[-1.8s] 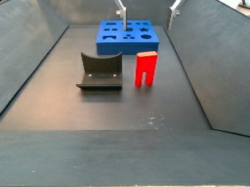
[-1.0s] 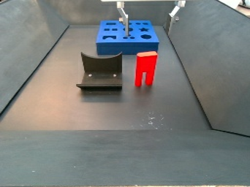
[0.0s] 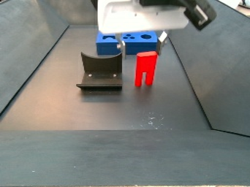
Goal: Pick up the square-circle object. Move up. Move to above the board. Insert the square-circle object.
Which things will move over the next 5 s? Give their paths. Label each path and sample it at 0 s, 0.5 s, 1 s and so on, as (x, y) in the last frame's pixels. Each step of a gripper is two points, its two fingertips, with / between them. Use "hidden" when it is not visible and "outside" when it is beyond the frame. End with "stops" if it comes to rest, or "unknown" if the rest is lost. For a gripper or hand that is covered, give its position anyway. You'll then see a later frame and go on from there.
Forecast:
red two-pronged square-circle peg: (146, 68) (145, 68) (144, 68) (143, 67) (143, 66) (147, 59) (159, 43) (173, 22) (166, 2) hidden hidden
gripper: (126, 57)/(156, 54) (129, 67)/(157, 63) (137, 67)/(150, 66) (137, 67)/(150, 66) (136, 67)/(149, 65) (136, 58)/(150, 56) (150, 46)/(165, 44) (167, 19)/(185, 16) outside outside outside

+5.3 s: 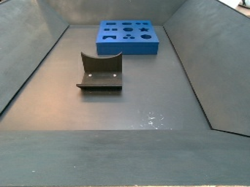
red two-pronged square-circle peg: hidden hidden hidden (136, 0) (138, 2) (139, 4) (141, 7) (142, 11) (143, 11) stops
gripper: outside outside outside outside outside outside (136, 3)/(145, 4) (137, 7)/(146, 8) (140, 8)/(148, 8) (140, 8)/(149, 8) (138, 11)/(146, 11)

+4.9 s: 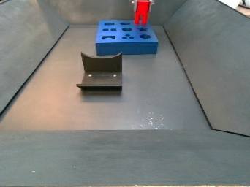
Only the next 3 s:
red two-pronged square-circle peg: (142, 12) (146, 16) (147, 18) (147, 19) (148, 20) stops
blue board with shaped holes: (126, 37) (131, 37) (132, 37) (132, 37) stops
gripper: (138, 10)/(146, 10) (142, 14)/(150, 14) (143, 16)/(151, 16) (144, 18)/(152, 18) (143, 19)/(151, 19) stops

